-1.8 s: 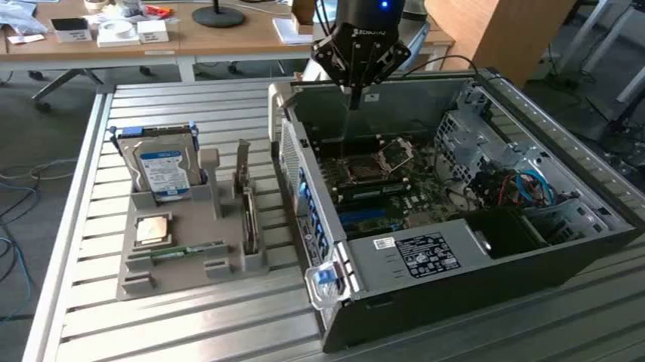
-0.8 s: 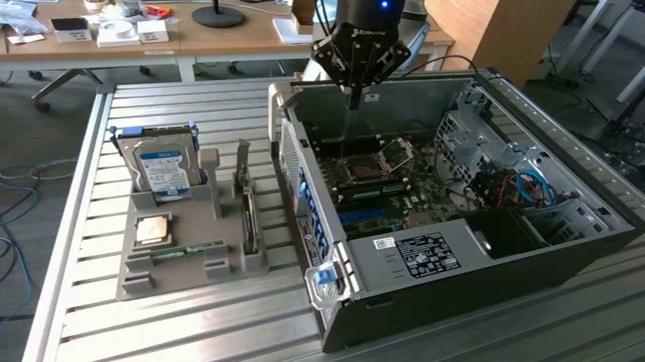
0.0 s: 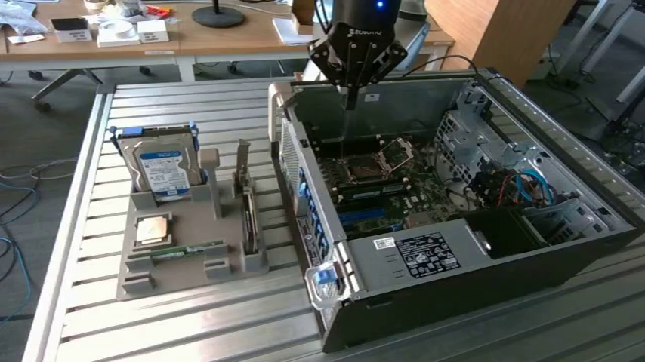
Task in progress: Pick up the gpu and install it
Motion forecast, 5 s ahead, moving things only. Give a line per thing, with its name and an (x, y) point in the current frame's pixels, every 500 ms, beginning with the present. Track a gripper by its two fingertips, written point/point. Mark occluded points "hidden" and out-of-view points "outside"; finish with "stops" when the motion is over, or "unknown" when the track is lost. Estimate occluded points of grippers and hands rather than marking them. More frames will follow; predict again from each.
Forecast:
gripper: (347, 105)/(347, 105) (341, 105)/(341, 105) (334, 106)/(333, 106) (325, 107)/(324, 107) (315, 108)/(315, 108) (307, 109)/(306, 109) (298, 110)/(297, 110) (291, 110)/(291, 111) stops

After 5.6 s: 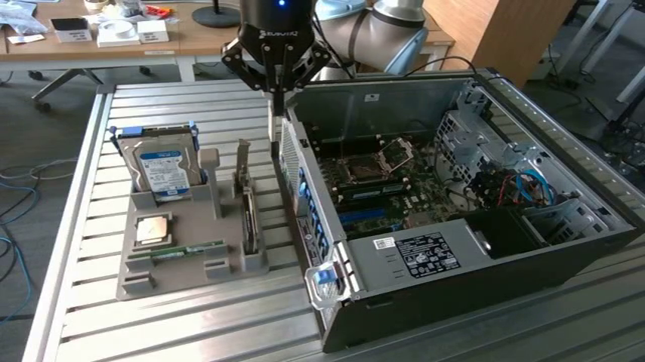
gripper: (279, 112)/(278, 112) (268, 113)/(268, 113) (259, 114)/(259, 114) (252, 114)/(252, 114) (247, 115)/(246, 115) (241, 116)/(240, 116) (240, 116)/(240, 116) (240, 115)/(240, 115) (241, 116)/(240, 116) (241, 119)/(241, 119) (242, 122)/(241, 122)

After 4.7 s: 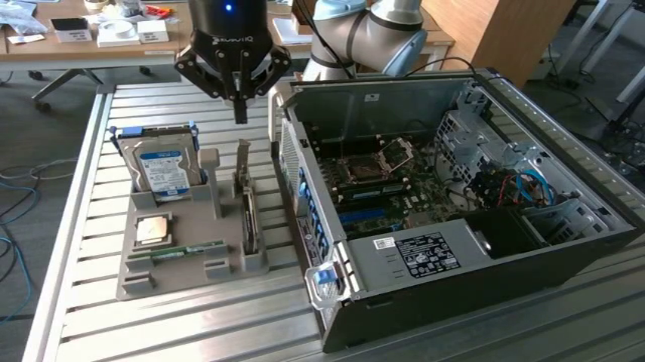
gripper: (241, 120)/(241, 120) (242, 123)/(242, 123) (243, 127)/(243, 127) (243, 129)/(243, 129) (243, 129)/(243, 129) (244, 131)/(244, 131) (244, 134)/(243, 134) (240, 135)/(239, 135) stops

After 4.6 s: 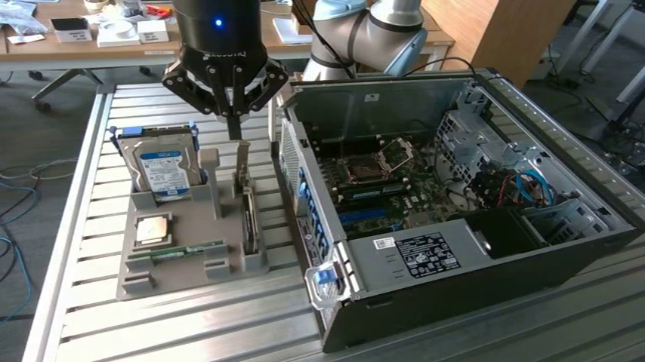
gripper: (236, 136)/(235, 136) (236, 136)/(235, 136) (236, 136)/(235, 136) (237, 136)/(235, 137) (244, 136)/(227, 137) (248, 135)/(222, 137) (249, 139)/(223, 141) (249, 143)/(224, 145) (249, 144)/(224, 146) (249, 147)/(224, 149) (250, 151)/(225, 153)

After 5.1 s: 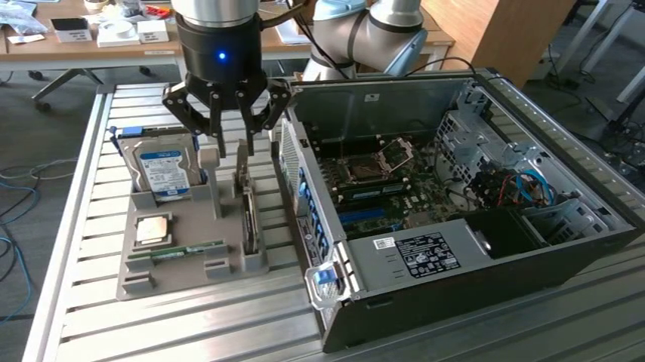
gripper: (250, 152)/(225, 154) (250, 155)/(226, 157) (250, 157)/(226, 159) (250, 158)/(226, 160) (250, 160)/(226, 162) (251, 163)/(227, 165) (251, 164)/(227, 167) (251, 164)/(227, 167) (251, 166)/(227, 168) stops

